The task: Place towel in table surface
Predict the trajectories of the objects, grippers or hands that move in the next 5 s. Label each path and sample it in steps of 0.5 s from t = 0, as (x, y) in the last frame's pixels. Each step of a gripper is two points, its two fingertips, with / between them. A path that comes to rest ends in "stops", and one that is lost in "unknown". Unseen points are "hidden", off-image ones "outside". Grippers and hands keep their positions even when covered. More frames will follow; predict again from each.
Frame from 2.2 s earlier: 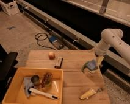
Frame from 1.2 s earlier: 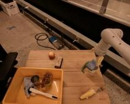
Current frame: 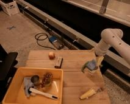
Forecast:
robot's right gripper: (96, 66)/(89, 54) (94, 65)/(85, 53) (81, 67)/(70, 56) (73, 71)/(60, 62) (72, 70)/(58, 61) (59, 66)/(42, 59) (43, 67)/(23, 66) (36, 74)/(15, 76) (35, 74)/(14, 77) (29, 76)/(8, 82) (28, 78)/(9, 87)

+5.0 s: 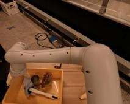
grey towel: (28, 86) (28, 86) (28, 86) (28, 86) (28, 86) (28, 86) (28, 86) (28, 86) (28, 87) (28, 88) (27, 90)
robot's right gripper: (28, 78)/(9, 87) (28, 79)/(9, 87) (28, 78)/(10, 87) (29, 77)/(13, 88) (29, 76)/(14, 87) (27, 75)/(12, 87) (28, 77)/(14, 88) (29, 80)/(15, 91) (30, 83)/(16, 94) (28, 86)/(18, 94) (24, 89)/(22, 91)

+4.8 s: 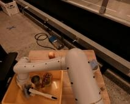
grey towel: (27, 89) (26, 91) (28, 86) (30, 81) (36, 79) (42, 77) (48, 75) (58, 69) (69, 65) (71, 63) (71, 65)
white dish brush: (41, 94) (40, 94) (41, 91) (42, 87) (42, 87) (42, 88) stops
robot's right gripper: (26, 88)/(21, 92) (24, 90)/(23, 91) (23, 86)/(22, 86) (26, 78)/(25, 78) (41, 71)/(40, 72) (49, 69)/(48, 69) (49, 69)/(48, 69) (58, 65)/(57, 65) (71, 62)/(70, 61) (72, 60)/(71, 60) (74, 64)/(69, 62)

